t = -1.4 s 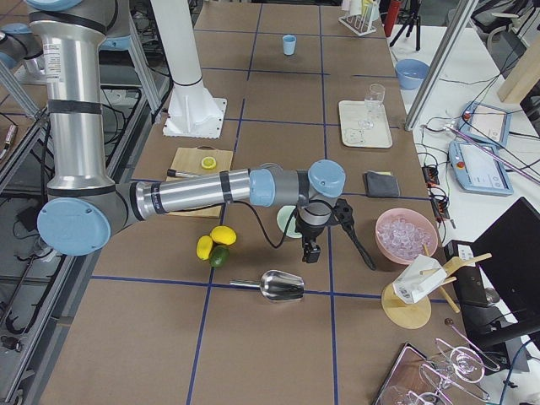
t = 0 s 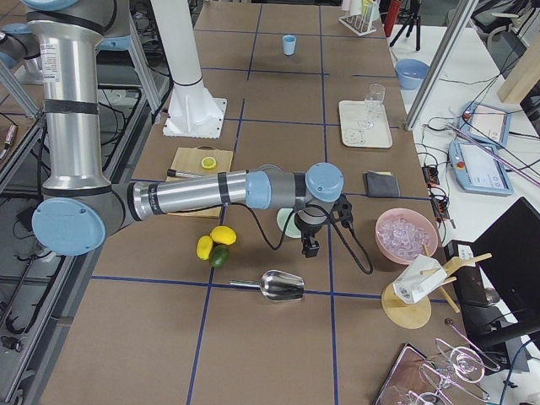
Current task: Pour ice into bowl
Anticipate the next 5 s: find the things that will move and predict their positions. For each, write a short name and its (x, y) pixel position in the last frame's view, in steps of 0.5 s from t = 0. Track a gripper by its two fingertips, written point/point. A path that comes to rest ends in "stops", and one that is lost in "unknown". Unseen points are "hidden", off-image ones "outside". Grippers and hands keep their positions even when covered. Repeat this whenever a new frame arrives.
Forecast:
pale green bowl: (296, 221) (296, 221) (296, 221) (296, 221) (296, 221) (296, 221) (298, 212) (306, 172) (302, 118) (299, 106) (297, 98)
robot's right gripper: (298, 223)/(305, 251) (296, 215)/(303, 242) (296, 212)/(303, 239) (294, 211)/(300, 235) (299, 226)/(301, 249) (298, 229)/(299, 247) (299, 229)/(299, 231) (303, 188)/(303, 189) (297, 127)/(296, 128) (295, 98)/(295, 99) (291, 100)/(291, 101)

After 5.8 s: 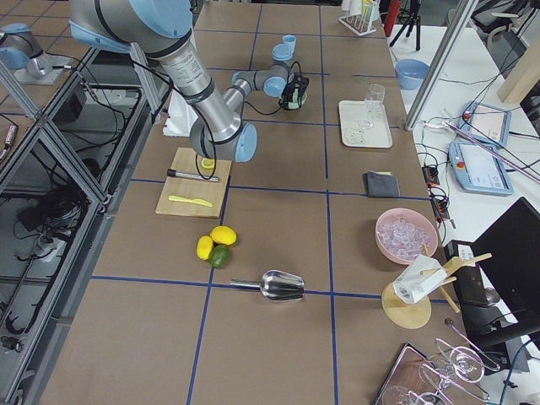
robot's left gripper: outside (310, 8)/(307, 13) (298, 9)/(297, 16) (290, 5)/(288, 11) (283, 23)/(282, 31) (276, 33)/(277, 41) (279, 34)/(279, 42) (282, 37)/(282, 45) (283, 41)/(282, 49) (285, 40)/(286, 49) (289, 38)/(290, 48)
robot's right gripper: (290, 101)/(286, 108) (297, 90)/(289, 106) (311, 98)/(304, 115) (312, 102)/(306, 120) (312, 103)/(305, 120) (311, 106)/(304, 123) (310, 107)/(304, 125) (311, 105)/(305, 123) stops

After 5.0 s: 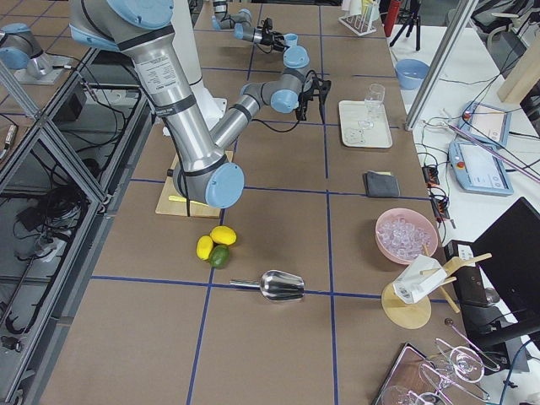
light blue cup: (290, 43) (291, 43) (294, 42) (298, 43) (300, 49) (302, 54) (302, 60) (301, 65) hidden hidden hidden
robot's left gripper: (289, 39)/(290, 48) (291, 40)/(292, 48) (293, 40)/(294, 46) (302, 44)/(301, 51) (308, 47)/(305, 58) (306, 51)/(302, 64) (307, 61)/(302, 74) (306, 65)/(301, 73) (302, 70)/(298, 75) (298, 73)/(294, 76) (298, 65)/(294, 72)
robot's right gripper: (310, 101)/(304, 119) (311, 100)/(304, 118) (311, 100)/(304, 118) (311, 100)/(304, 118) (314, 104)/(307, 123) (314, 104)/(307, 123) (313, 102)/(306, 121) (313, 101)/(306, 120) (313, 108)/(305, 126) (313, 112)/(304, 131) (313, 112)/(305, 131)

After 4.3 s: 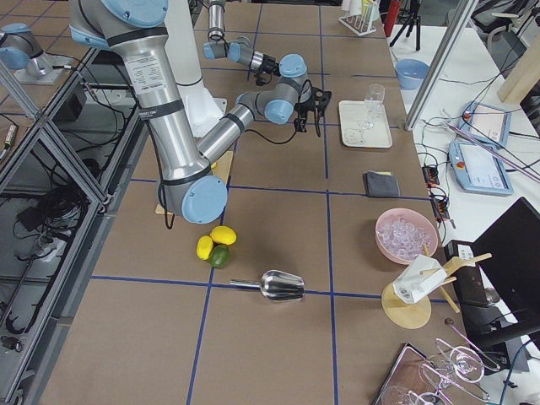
robot's left gripper: (298, 73)/(295, 76) (298, 68)/(294, 73) (298, 55)/(293, 68) (296, 45)/(292, 55) (293, 39)/(290, 47) (292, 39)/(290, 45) (292, 37)/(291, 44) (292, 38)/(291, 45) (292, 41)/(290, 48) stops
robot's right gripper: (313, 112)/(304, 130) (313, 112)/(304, 131) (313, 112)/(305, 130) (315, 110)/(307, 129) (315, 106)/(308, 125) (315, 101)/(307, 121) stops

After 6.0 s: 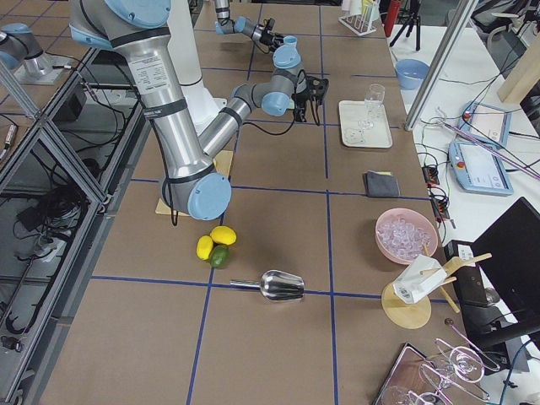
pale green bowl: hidden hidden hidden (294, 98) (294, 98) (294, 98) (294, 98) (294, 98) (296, 98) (298, 99) (297, 117)
robot's left gripper: (290, 44)/(287, 53) (286, 42)/(282, 51) (276, 41)/(270, 49) (273, 31)/(266, 39) (286, 23)/(280, 31) (309, 10)/(303, 20) (320, 2)/(313, 11) (320, 0)/(314, 10) (320, 1)/(313, 10) (317, 2)/(311, 11) (311, 4)/(308, 12)
robot's right gripper: (311, 101)/(305, 120) (311, 102)/(304, 121) (311, 102)/(304, 122) (301, 100)/(295, 119) (285, 98)/(281, 115) (286, 95)/(282, 110) (291, 93)/(286, 105) (290, 100)/(286, 110) (287, 107)/(287, 108) (293, 103)/(292, 104) (296, 124)/(295, 125)

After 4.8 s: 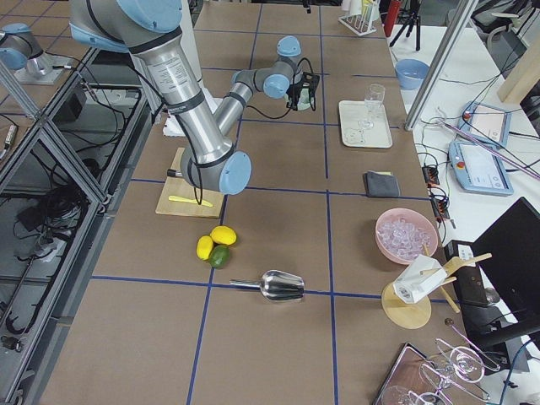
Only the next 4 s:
pale green bowl: (300, 100) (295, 134) (289, 170) (287, 190) (284, 206) (285, 208) stops
robot's left gripper: (314, 4)/(309, 12) (310, 0)/(309, 8) outside/(310, 0) outside outside outside outside outside outside
robot's right gripper: (295, 109)/(295, 110) (295, 142)/(295, 143) (288, 184)/(288, 185) (286, 213)/(286, 215) (283, 218)/(283, 219) (284, 219)/(284, 221) (285, 214)/(285, 223) (293, 201)/(292, 224) (302, 216)/(302, 241)

